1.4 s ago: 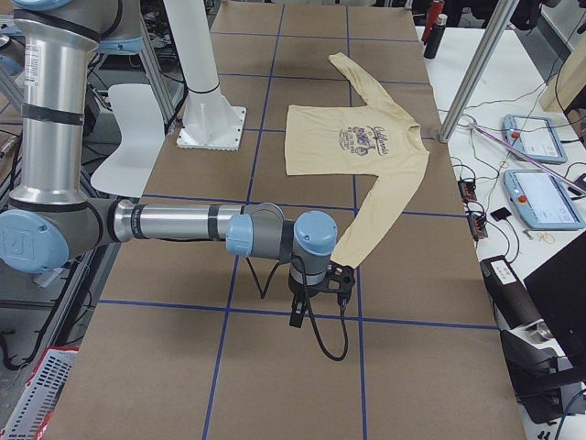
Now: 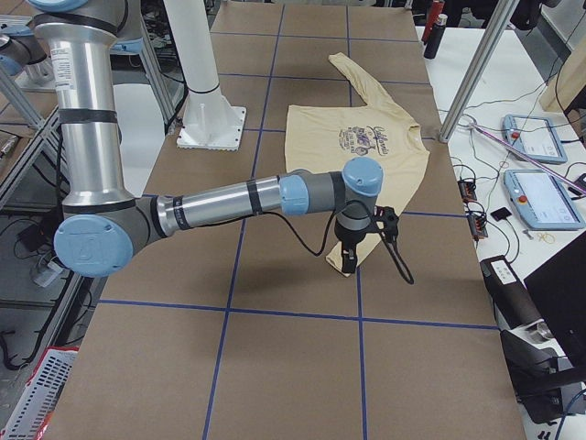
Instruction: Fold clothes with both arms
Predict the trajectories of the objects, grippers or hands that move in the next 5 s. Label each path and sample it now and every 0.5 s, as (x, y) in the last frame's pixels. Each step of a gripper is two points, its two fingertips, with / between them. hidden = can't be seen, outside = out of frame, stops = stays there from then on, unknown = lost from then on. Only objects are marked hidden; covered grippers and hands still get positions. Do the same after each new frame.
robot's left gripper: outside/(361, 3) (371, 6)/(364, 14) (368, 12)/(360, 20) stops
robot's right gripper: (343, 241)/(346, 269) (355, 235)/(361, 261) (350, 247)/(356, 272) (342, 241)/(347, 265) (338, 251)/(342, 275) (337, 255)/(341, 278) (336, 259)/(340, 278) (336, 260)/(339, 279) (336, 259)/(339, 277) (338, 263)/(339, 269) (344, 256)/(344, 256)

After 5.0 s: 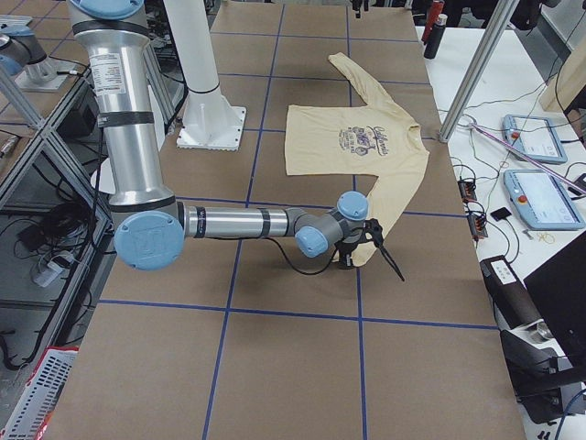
pale yellow long-sleeve shirt: (366, 149) (366, 147) (366, 144) (366, 141) (364, 137) stops
robot's left gripper: (367, 14)/(359, 20) (367, 14)/(359, 20) (366, 14)/(359, 21) (365, 15)/(358, 21) (365, 15)/(358, 22) (366, 16)/(359, 23) (367, 17)/(361, 23) (369, 17)/(362, 24) (369, 17)/(363, 24) (371, 17)/(367, 24) (360, 29)/(358, 38)
robot's right gripper: (343, 258)/(343, 258) (361, 217)/(362, 218) (388, 163)/(388, 164) (398, 121)/(398, 121) (400, 83)/(400, 83) (392, 80)/(392, 81) (385, 93)/(385, 94) (383, 94)/(384, 96) (384, 77)/(386, 92) (385, 82)/(385, 99) (375, 102)/(375, 118)

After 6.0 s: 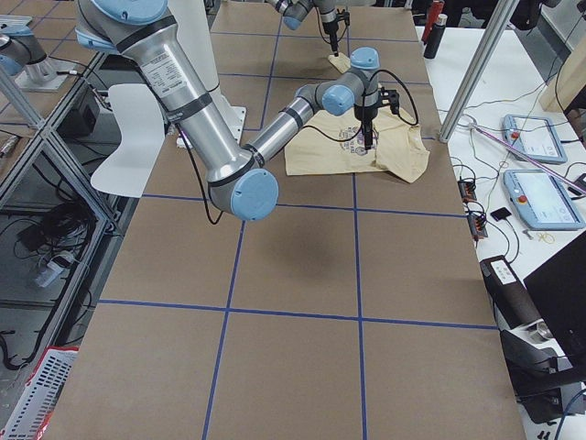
robot's left gripper: (338, 51)/(338, 59) (339, 54)/(338, 61) (338, 54)/(338, 61) (338, 56)/(338, 61) (339, 59)/(339, 59) (340, 56)/(340, 57) (360, 47)/(360, 47) (379, 43)/(379, 43) (397, 54)/(397, 54) (402, 85)/(402, 85) (393, 113)/(393, 113)
robot's right gripper: (366, 131)/(368, 149) (366, 131)/(369, 149) (367, 131)/(369, 149) (367, 131)/(369, 149) (367, 131)/(370, 149) (369, 134)/(372, 153) (371, 155)/(375, 176) (366, 187)/(371, 210) (358, 202)/(363, 225) stops

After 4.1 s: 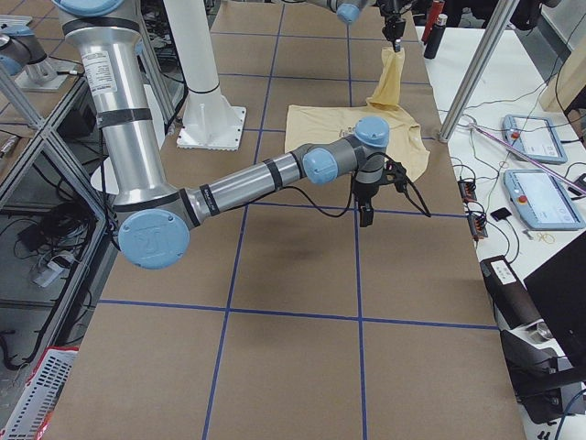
robot's left gripper: (399, 56)/(399, 56) (401, 88)/(402, 88) (392, 115)/(392, 115) (382, 133)/(382, 133) (377, 136)/(379, 134) (377, 129)/(381, 126) (365, 110)/(370, 108) (345, 85)/(349, 85) (325, 72)/(327, 73) (317, 77)/(319, 79) (316, 78)/(318, 80)
robot's right gripper: (358, 202)/(363, 226) (356, 205)/(360, 229) (357, 204)/(361, 228) (357, 204)/(362, 228) (357, 199)/(362, 223) (357, 190)/(361, 214) (354, 168)/(353, 193) (336, 147)/(332, 170) (316, 145)/(311, 167) (304, 149)/(300, 169) (300, 157)/(296, 175)

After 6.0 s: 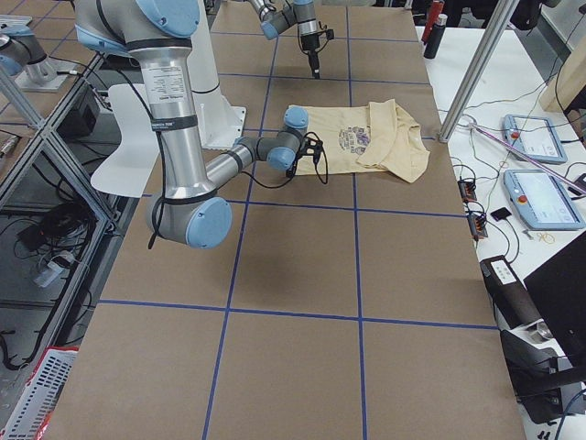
robot's left gripper: (316, 78)/(318, 80) (316, 78)/(318, 80) (316, 78)/(318, 80) (315, 79)/(317, 81) (299, 91)/(301, 96) (291, 102)/(293, 108) (293, 103)/(294, 109) (295, 103)/(296, 109) (294, 104)/(295, 111) stops
robot's right gripper: (295, 162)/(291, 177) (294, 165)/(291, 176) (293, 168)/(292, 173) (293, 170)/(293, 170) (294, 167)/(294, 167) (296, 163)/(296, 164) stops

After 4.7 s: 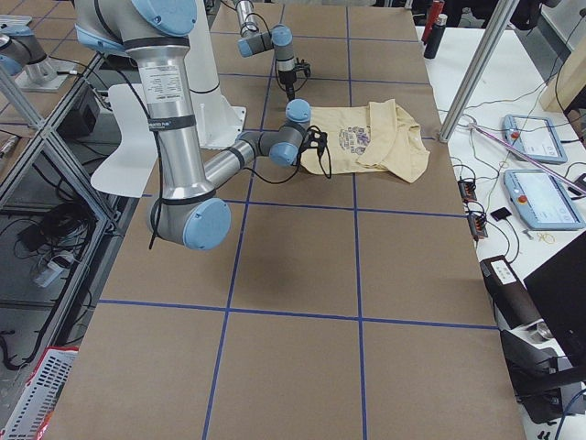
pale yellow long-sleeve shirt: (359, 140) (357, 140) (355, 139) (347, 140) (332, 143) (324, 145) (325, 146) (333, 147) (341, 148) (344, 148) (347, 148)
robot's left gripper: (293, 106)/(294, 112) (293, 110)/(294, 111) (293, 106)/(293, 106) (285, 99)/(285, 99) (269, 98)/(269, 98) (261, 96)/(261, 96) (286, 88)/(286, 88) (308, 89)/(308, 89) (321, 89)/(321, 89) (327, 76)/(328, 77) (338, 85)/(338, 85)
robot's right gripper: (298, 162)/(298, 163) (299, 162)/(299, 162) (296, 160)/(296, 160) (280, 159)/(279, 160) (256, 151)/(256, 152) (250, 147)/(250, 147) (282, 154)/(282, 155) (311, 163)/(311, 163) (328, 155)/(328, 155) (342, 147)/(342, 147) (359, 144)/(359, 145)

